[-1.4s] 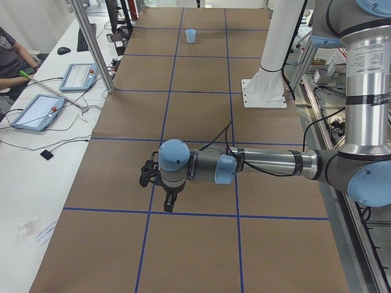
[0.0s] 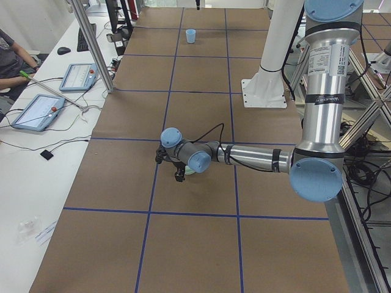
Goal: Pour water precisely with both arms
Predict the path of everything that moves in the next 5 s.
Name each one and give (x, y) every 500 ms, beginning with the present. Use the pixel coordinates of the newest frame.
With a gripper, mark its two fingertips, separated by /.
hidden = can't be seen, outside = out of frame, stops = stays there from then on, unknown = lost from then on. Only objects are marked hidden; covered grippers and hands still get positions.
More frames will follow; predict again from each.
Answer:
pale green bowl: (188, 166) hidden hidden hidden hidden (196, 88) stops
robot's left gripper: (184, 179)/(188, 163) (182, 177)/(186, 165) (183, 169)/(183, 169) (178, 139)/(178, 138) (190, 103)/(190, 103) (199, 94)/(199, 93) (200, 92)/(200, 92) (199, 94)/(199, 92) (197, 90)/(196, 80) (194, 88)/(193, 76) (193, 88)/(192, 77)
robot's right gripper: (199, 10)/(198, 4) (199, 10)/(198, 5) (199, 9)/(198, 4) (199, 9)/(198, 4) (198, 9)/(196, 4) (197, 9)/(196, 4) (198, 9)/(196, 4) (198, 9)/(196, 4) (199, 10)/(197, 5) (205, 13)/(200, 9) (209, 19)/(202, 17)

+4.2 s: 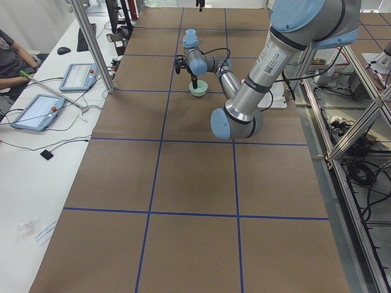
light blue cup: (191, 36) (191, 36) (191, 36) (191, 36) (191, 36) (191, 36) (191, 36) (191, 36) (191, 36) (189, 41) (187, 49)
robot's left gripper: (195, 89)/(195, 78) (194, 87)/(193, 76) (193, 88)/(192, 77) (193, 89)/(192, 78) (193, 89)/(192, 78) (193, 89)/(192, 78) (192, 89)/(191, 77) (192, 89)/(191, 77) (192, 89)/(191, 77) (191, 88)/(190, 77) (185, 91)/(184, 78)
robot's right gripper: (201, 11)/(197, 6) (207, 15)/(201, 11) (207, 22)/(200, 19) (204, 30)/(197, 27) (201, 34)/(195, 30) (199, 36)/(194, 32) (197, 37)/(192, 33) (195, 38)/(190, 33) (193, 38)/(188, 34) (191, 38)/(187, 35) (183, 41)/(179, 37)

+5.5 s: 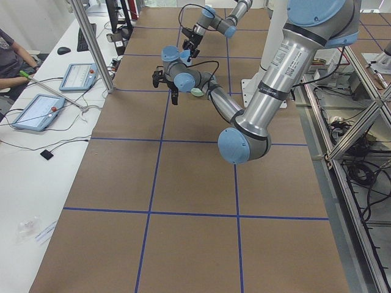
light blue cup: (185, 57) (191, 63) (197, 69) stops
robot's left gripper: (176, 104)/(177, 91) (174, 113)/(176, 100) (174, 116)/(177, 103) (175, 118)/(177, 105) (175, 119)/(178, 106) (176, 119)/(178, 106) (176, 121)/(178, 108) stops
robot's right gripper: (187, 61)/(182, 56) (200, 73)/(195, 67) (204, 76)/(199, 70) (205, 78)/(198, 71) (205, 76)/(198, 69) stops

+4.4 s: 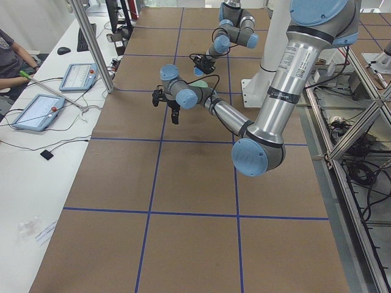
light blue cup: (199, 71) (199, 71) (199, 71) (199, 71) (200, 72) (199, 66) (197, 55) (194, 44) (192, 36) stops
robot's right gripper: (204, 73)/(196, 67) (204, 73)/(196, 67) (203, 73)/(196, 68) (203, 74)/(195, 68) (203, 77)/(196, 70) (203, 72)/(197, 65) (200, 61)/(195, 54) (196, 47)/(193, 42) (193, 37)/(191, 32) (189, 35)/(187, 31) (189, 36)/(187, 33)

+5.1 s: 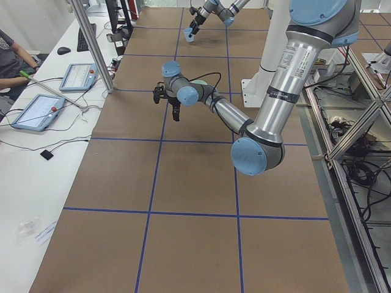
robot's left gripper: (178, 121)/(179, 108) (177, 120)/(179, 107) (177, 120)/(179, 107) (181, 113)/(181, 101) (190, 105)/(190, 93) (203, 101)/(202, 90) (205, 97)/(204, 87) (200, 98)/(199, 88) (200, 98)/(199, 90) (200, 95)/(200, 92) (198, 92)/(198, 92)
robot's right gripper: (189, 37)/(188, 33) (190, 37)/(188, 33) (190, 38)/(189, 33) (191, 37)/(189, 32) (191, 34)/(188, 29) (189, 27)/(186, 23) (184, 19)/(181, 14) (184, 10)/(180, 5) (185, 8)/(182, 3) stops

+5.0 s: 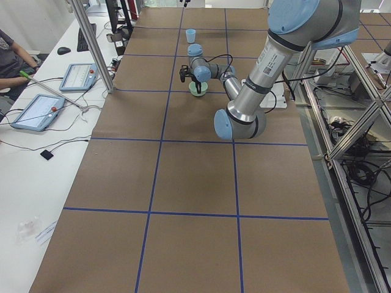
pale green bowl: (198, 89) (191, 104) (186, 121) (185, 139) (183, 156) (183, 166) (183, 169) stops
robot's left gripper: (198, 92)/(198, 92) (190, 100)/(190, 99) (186, 134)/(186, 134) (182, 161)/(182, 161) (181, 170)/(181, 170) (180, 174)/(181, 173) (169, 175)/(173, 161) (160, 197)/(168, 178) (166, 205)/(172, 183) stops

